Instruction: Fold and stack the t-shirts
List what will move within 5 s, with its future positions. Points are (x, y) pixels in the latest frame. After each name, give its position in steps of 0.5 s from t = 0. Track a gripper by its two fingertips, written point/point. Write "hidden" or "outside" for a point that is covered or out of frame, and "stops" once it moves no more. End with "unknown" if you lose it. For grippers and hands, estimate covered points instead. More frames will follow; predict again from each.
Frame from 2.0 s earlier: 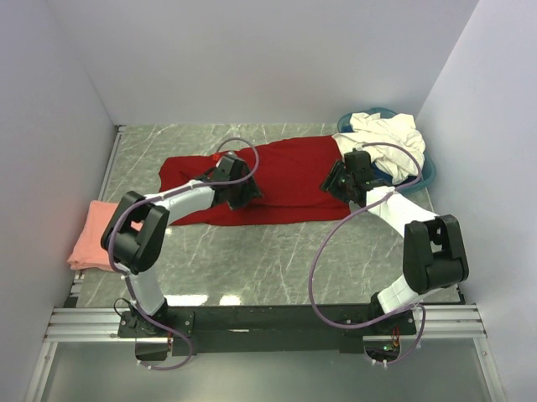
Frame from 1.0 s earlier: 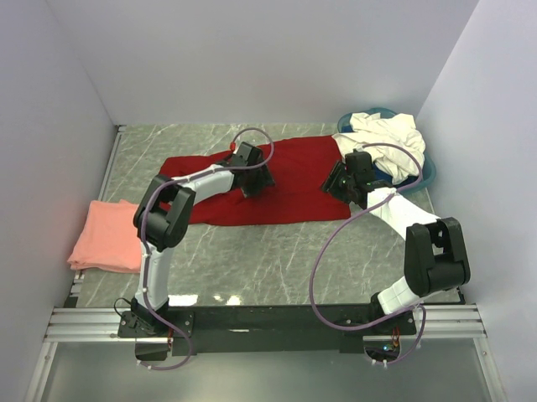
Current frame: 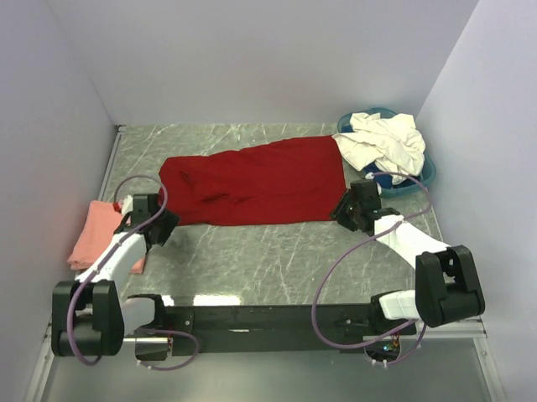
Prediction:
red t-shirt: (262, 184) (261, 185) (260, 185) (259, 185) (253, 184) (252, 175) (251, 167) (245, 107) (246, 128) (251, 166) (256, 183)
robot's left gripper: (169, 233)/(177, 220) (158, 233)/(163, 221) (161, 227)/(162, 225) (159, 226)/(159, 226) (145, 202)/(145, 202) (105, 132)/(105, 132) (108, 101)/(108, 101) (116, 46)/(116, 46) (129, 117)/(129, 117) (156, 203)/(156, 203) (153, 223)/(153, 223)
robot's right gripper: (330, 215)/(339, 220) (341, 219)/(349, 225) (340, 214)/(348, 220) (347, 213)/(347, 213) (357, 197)/(357, 197) (391, 146)/(391, 146) (387, 114)/(387, 114) (377, 60)/(377, 60) (358, 124)/(358, 124) (345, 186)/(345, 186) (354, 224)/(354, 224)

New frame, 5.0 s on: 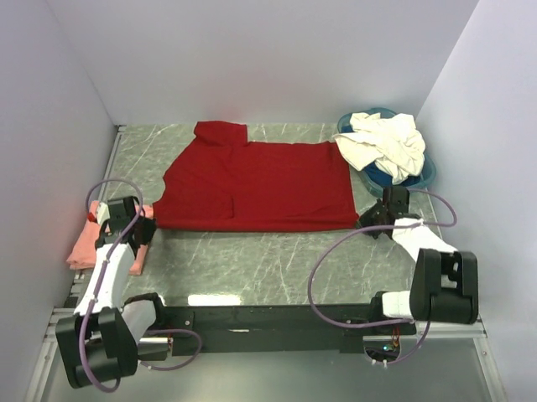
red t-shirt: (257, 183) (260, 198) stops
robot's left gripper: (154, 227)/(154, 227) (154, 243)/(155, 242) (148, 237)/(153, 224) (175, 204)/(182, 194) (204, 202)/(212, 193) (229, 207)/(238, 201) (226, 210)/(235, 205) (229, 212)/(233, 210) (228, 209)/(228, 209) stops
robot's right gripper: (356, 225)/(356, 225) (364, 240)/(370, 248) (345, 224)/(356, 233) (341, 212)/(349, 218) (342, 214)/(349, 218) (342, 212)/(349, 217) (343, 212)/(349, 216) (343, 212)/(349, 217) (344, 213)/(351, 217) (347, 216)/(352, 220) (348, 219)/(352, 223)

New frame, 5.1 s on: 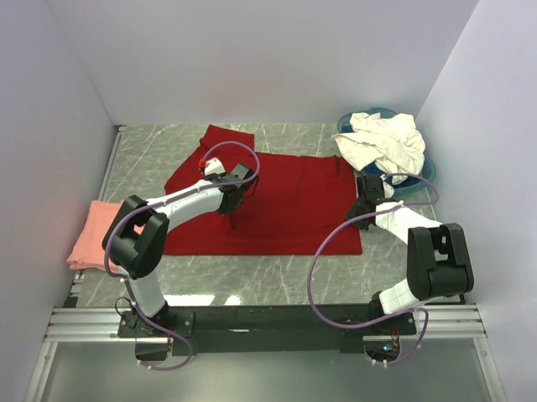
robot's left gripper: (225, 207)/(225, 207) (221, 203)/(221, 203) (219, 201)/(219, 201) (220, 201)/(220, 201) (220, 201)/(220, 201) (221, 202)/(221, 202) (220, 202)/(220, 202) (216, 200)/(216, 200) (217, 193)/(217, 193) (213, 191)/(220, 187) (179, 197)/(185, 192)
robot's right gripper: (349, 220)/(352, 222) (354, 219)/(354, 219) (352, 223)/(355, 224) (349, 221)/(355, 225) (349, 219)/(354, 224) (352, 223)/(352, 223) (356, 218)/(356, 218) (360, 221)/(360, 221) (362, 221)/(362, 221) (355, 218)/(364, 224) (323, 212)/(332, 216)

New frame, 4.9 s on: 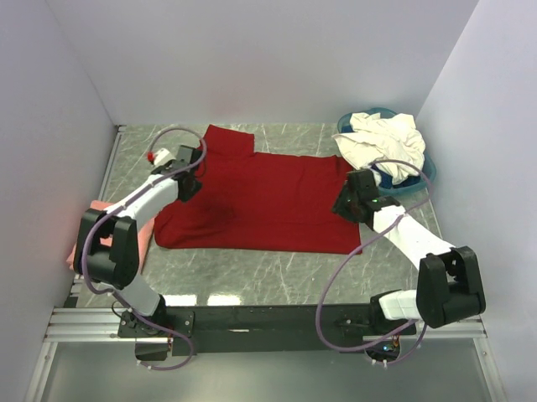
robot's left gripper: (186, 195)/(192, 190) (178, 204)/(183, 199) (183, 202)/(187, 198) (185, 200)/(185, 200) (183, 198)/(183, 198) (183, 199)/(185, 197) (183, 201)/(185, 200) (184, 200)/(184, 200) (183, 191)/(183, 191) (182, 183)/(182, 183) (184, 190)/(193, 182)
robot's right gripper: (333, 209)/(342, 214) (315, 216)/(324, 219) stops

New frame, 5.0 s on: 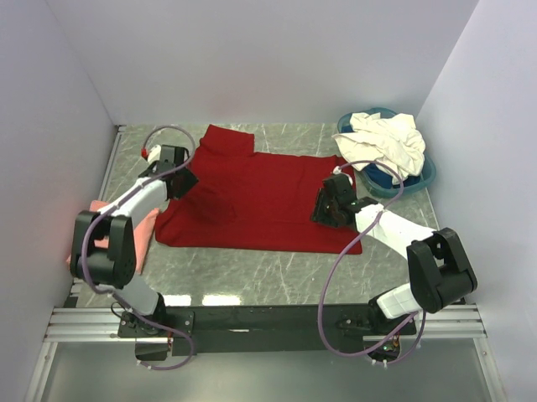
red t-shirt: (260, 198) (260, 198) (259, 202) (258, 212) stops
teal laundry basket: (387, 153) (387, 153) (387, 153) (387, 153) (387, 153) (388, 152) (399, 151) stops
crumpled white t-shirt: (383, 144) (383, 144) (383, 144) (383, 144) (384, 144) (386, 144) (397, 144) stops
robot's left gripper: (185, 191)/(194, 183) (228, 213)/(228, 213) (218, 236)/(218, 236) (212, 251)/(212, 251) (197, 162)/(202, 158) (198, 151)/(205, 147) (198, 147)/(211, 143) (204, 145)/(214, 143) (200, 148)/(210, 146) (203, 149)/(208, 148) (209, 149)/(209, 149)
robot's right gripper: (311, 218)/(320, 221) (300, 225)/(310, 226) (300, 232)/(309, 234) (304, 253)/(313, 255) (328, 170)/(337, 175) (336, 150)/(344, 154) (350, 151)/(358, 156) (351, 143)/(360, 147) (337, 145)/(346, 148) (336, 151)/(345, 155) (335, 160)/(344, 163)

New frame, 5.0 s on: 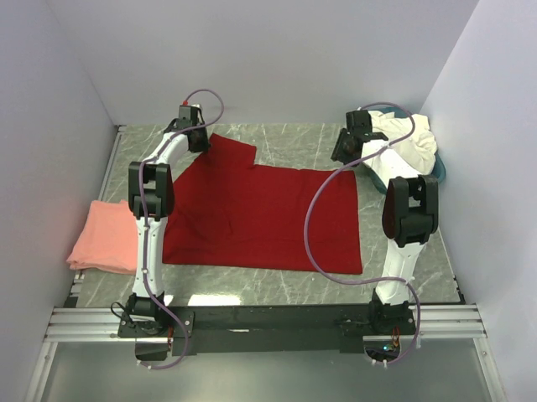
red t-shirt: (258, 212) (257, 211) (256, 211) (255, 210) (255, 210) (254, 208) (253, 207) (253, 210) (253, 217) (253, 224) (253, 226)
robot's left gripper: (209, 149)/(209, 149) (197, 143)/(197, 143) (194, 142)/(194, 142) (193, 142)/(193, 142) (193, 142)/(193, 142) (194, 135)/(194, 135) (193, 132)/(193, 132) (182, 155)/(182, 155) (171, 185)/(171, 185) (170, 199)/(170, 199) (169, 207)/(169, 207)
robot's right gripper: (335, 160)/(344, 163) (339, 163)/(348, 167) (340, 164)/(349, 167) (341, 164)/(350, 167) (343, 168)/(346, 169) (347, 166)/(347, 166) (351, 163)/(351, 163) (355, 178)/(355, 178) (355, 199)/(355, 199) (353, 205)/(353, 205) (353, 207)/(353, 207)

